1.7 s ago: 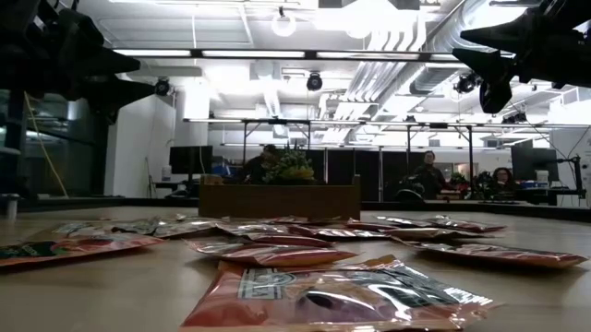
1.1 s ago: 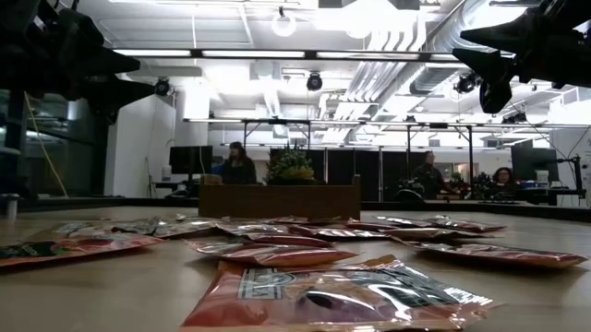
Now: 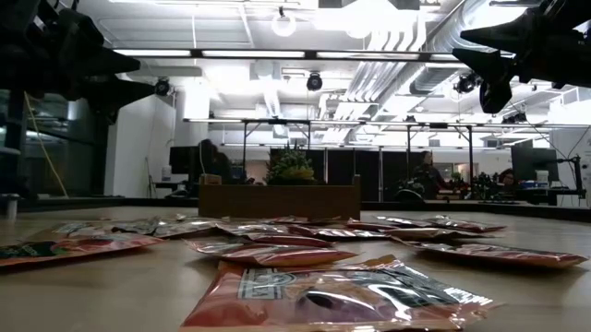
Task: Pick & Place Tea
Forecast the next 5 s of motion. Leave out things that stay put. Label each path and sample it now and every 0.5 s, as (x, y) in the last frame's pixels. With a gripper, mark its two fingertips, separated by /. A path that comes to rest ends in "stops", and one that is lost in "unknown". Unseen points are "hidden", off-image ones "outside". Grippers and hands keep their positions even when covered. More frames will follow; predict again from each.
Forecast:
robot's left gripper: (154, 93)/(139, 70) (156, 71)/(143, 44) (160, 38)/(152, 3) (182, 70)/(184, 43) (161, 148)/(180, 132) (169, 183)/(192, 158) (166, 206)/(193, 182) (172, 220)/(199, 195) (171, 221)/(198, 196) (178, 225)/(206, 201) (179, 225)/(203, 204)

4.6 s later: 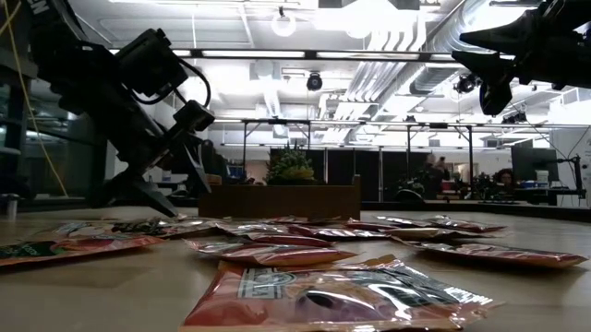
white and green tea packet: (194, 220) (197, 220) (201, 220) (213, 207) (231, 187) (243, 141) (244, 127) (239, 122) (232, 106) (230, 113) (234, 132)
robot's left gripper: (178, 225)/(207, 200) (180, 224)/(200, 208) (188, 219)/(188, 218) (199, 205)/(199, 204) (219, 160)/(219, 160) (228, 120)/(228, 120) (228, 103)/(228, 103) (225, 99)/(225, 99) (218, 82)/(218, 82) (217, 86)/(217, 86) (233, 117)/(233, 117)

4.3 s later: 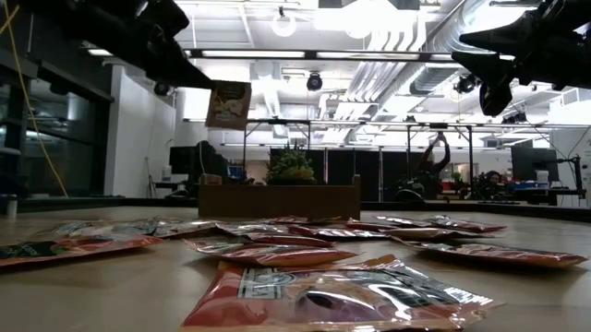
white and green tea packet: (228, 105) (232, 125) (237, 144) (240, 161) (239, 171) (242, 179) (244, 182) (242, 184) stops
robot's left gripper: (216, 84)/(216, 84) (226, 106)/(226, 106) (235, 128)/(235, 128) (230, 139)/(230, 139) (225, 146)/(225, 146) (231, 159)/(231, 159) (229, 160)/(229, 160) (229, 160)/(229, 160) (230, 152)/(231, 150) (227, 109)/(224, 102) (200, 120)/(191, 108)

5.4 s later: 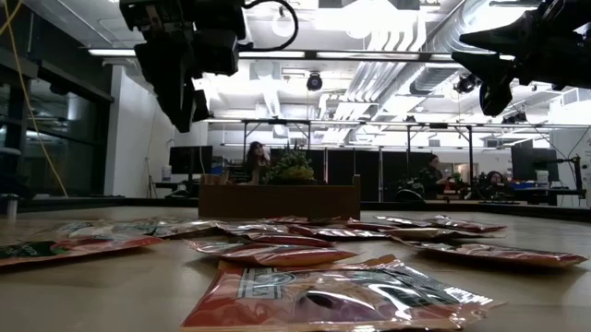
white and green tea packet: (102, 230) (102, 230) (102, 230) (102, 230) (101, 229) (100, 228) (100, 226) (99, 223) (97, 216) (103, 199) (162, 156)
robot's left gripper: (185, 130)/(177, 111) (167, 154)/(162, 127) (159, 192)/(155, 158) (150, 222)/(146, 188) (143, 226)/(135, 189) (143, 225)/(136, 188) (142, 217)/(139, 200) (143, 210)/(143, 210) (142, 203)/(142, 203) (151, 174)/(151, 174) (180, 135)/(180, 135)

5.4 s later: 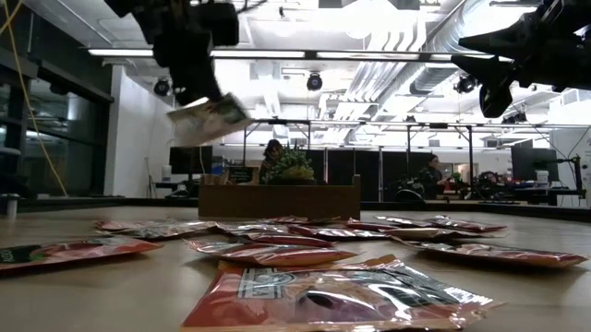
white and green tea packet: (209, 121) (253, 97) (262, 92) (243, 118) (236, 129) (240, 147) (240, 170) (237, 175) (235, 185) stops
robot's left gripper: (223, 99)/(223, 99) (257, 71)/(257, 71) (249, 80)/(249, 80) (233, 99)/(233, 99) (224, 112)/(224, 112) (232, 129)/(232, 129) (233, 152)/(233, 152) (231, 158)/(231, 158) (232, 158)/(233, 155) (235, 144)/(237, 138) (239, 117)/(239, 107)

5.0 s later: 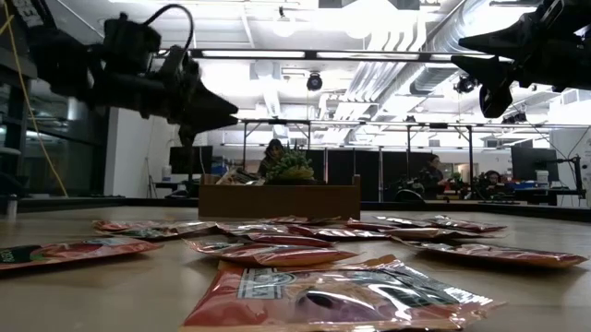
robot's left gripper: (239, 117)/(239, 107) (221, 100)/(220, 87) (208, 31)/(207, 25) (211, 13)/(211, 11) (232, 13)/(232, 12) (254, 21)/(254, 19) (261, 39)/(262, 37) (281, 63)/(281, 61) (275, 53)/(275, 52) (239, 60)/(239, 59) (169, 115)/(169, 114)
robot's right gripper: (460, 43)/(452, 57) (460, 43)/(452, 58) (460, 43)/(452, 58) (460, 43)/(452, 58) (460, 43)/(452, 58) (461, 42)/(453, 57) (462, 49)/(454, 64) (465, 86)/(460, 100) (495, 91)/(492, 115) (445, 46)/(436, 71) (329, 82)/(324, 93)

